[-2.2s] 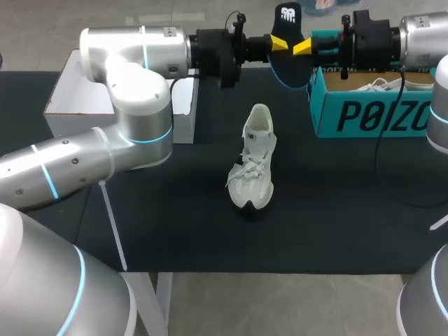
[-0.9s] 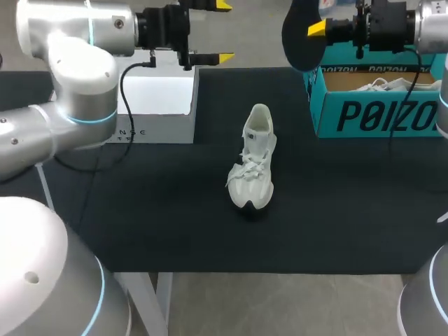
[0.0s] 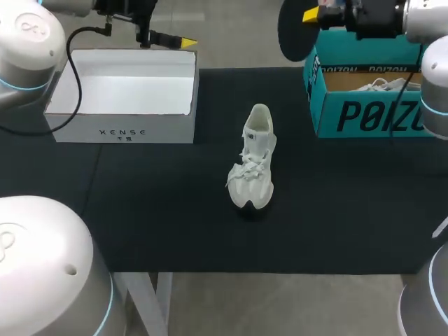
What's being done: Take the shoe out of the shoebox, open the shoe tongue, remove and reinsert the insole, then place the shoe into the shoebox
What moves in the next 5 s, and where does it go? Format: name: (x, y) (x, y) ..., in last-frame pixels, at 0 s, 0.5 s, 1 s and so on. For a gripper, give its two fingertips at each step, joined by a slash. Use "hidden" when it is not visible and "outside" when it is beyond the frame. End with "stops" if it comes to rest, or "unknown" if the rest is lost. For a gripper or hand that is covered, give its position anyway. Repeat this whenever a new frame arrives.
black insole: (300, 8) (298, 5) (300, 5) (301, 15) (299, 15) (295, 18) (288, 26) (281, 34) (272, 43) (266, 56) (268, 68)
robot's left gripper: outside/(195, 42) outside/(195, 42) (197, 2)/(191, 45) (181, 28)/(169, 67) (180, 39)/(169, 78) stops
robot's right gripper: (304, 18)/(304, 19) (302, 15)/(303, 16) (305, 13)/(306, 14) (305, 26)/(306, 26) (300, 27)/(301, 27) (301, 27)/(301, 27) (299, 30)/(300, 30) (279, 55)/(280, 55) (274, 59)/(275, 59) (267, 74)/(268, 74) (268, 87)/(269, 87)

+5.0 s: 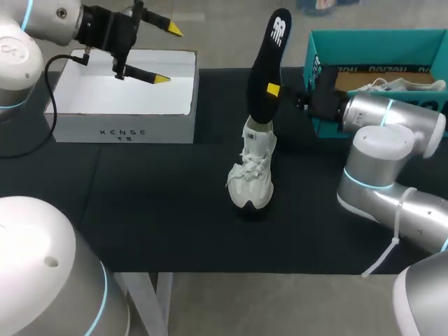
black insole: (268, 68) (265, 81) (262, 98) (261, 110) (260, 116) (259, 122) (258, 127) (257, 130) (255, 141) (255, 143) (252, 157)
robot's right gripper: (268, 87)/(269, 87) (267, 98)/(268, 98) (263, 113)/(263, 113) (261, 130)/(262, 130) (260, 117)/(265, 116) (258, 127)/(259, 127) (260, 121)/(266, 121) (261, 114)/(262, 114) (257, 128)/(260, 127) (260, 110)/(263, 109) (252, 129)/(253, 129)

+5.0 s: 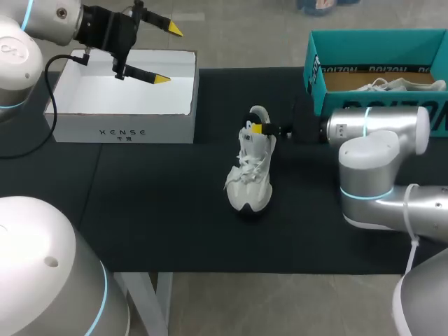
robot's right gripper: (252, 129)/(253, 129) (254, 121)/(259, 120) (253, 129)/(253, 129) (250, 132)/(254, 132) (243, 128)/(258, 125) (244, 126)/(261, 122) (249, 119)/(270, 114) (252, 107)/(271, 105) (261, 107)/(262, 107) (263, 112)/(263, 112) (266, 113)/(266, 113)

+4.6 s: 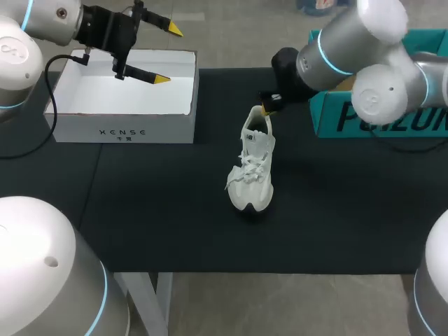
robot's right gripper: (264, 112)/(264, 112) (268, 115)/(268, 115) (263, 121)/(263, 121) (257, 129)/(257, 129) (260, 136)/(260, 136) (256, 142)/(256, 142) (267, 142)/(267, 142) (263, 143)/(263, 143) (262, 133)/(262, 133) (261, 137)/(261, 137) (248, 138)/(265, 139)

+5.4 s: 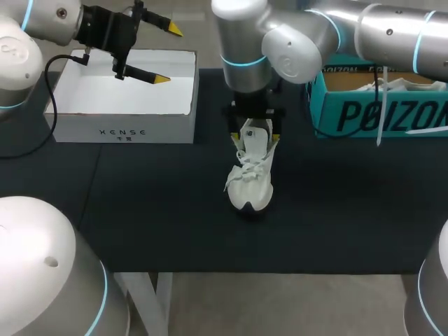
robot's right gripper: (240, 138)/(272, 139) (239, 137)/(271, 139) (238, 141)/(270, 143) (235, 147)/(268, 149) (232, 151)/(265, 155) (246, 152)/(258, 153) (253, 147)/(254, 147) (245, 142)/(258, 143) (257, 132)/(257, 132) (259, 129)/(259, 129) (255, 127)/(255, 127)

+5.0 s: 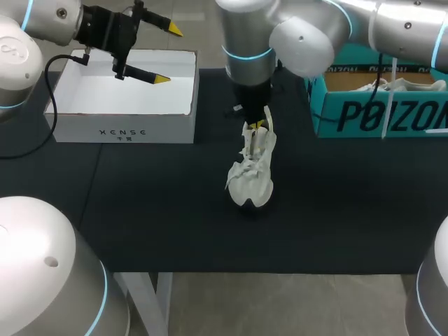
white sneaker: (253, 159) (253, 159) (253, 159) (253, 159) (253, 159) (254, 155) (256, 143) (257, 127) (259, 112) (267, 81) (273, 62)
robot's right gripper: (255, 127)/(255, 127) (266, 107)/(267, 107) (264, 111)/(270, 100) (260, 111)/(265, 94) (259, 122)/(264, 104) (264, 122)/(266, 116) (262, 107)/(264, 103) (268, 88)/(270, 85) (270, 77)/(273, 74) (303, 42)/(307, 39) (301, 38)/(305, 35)

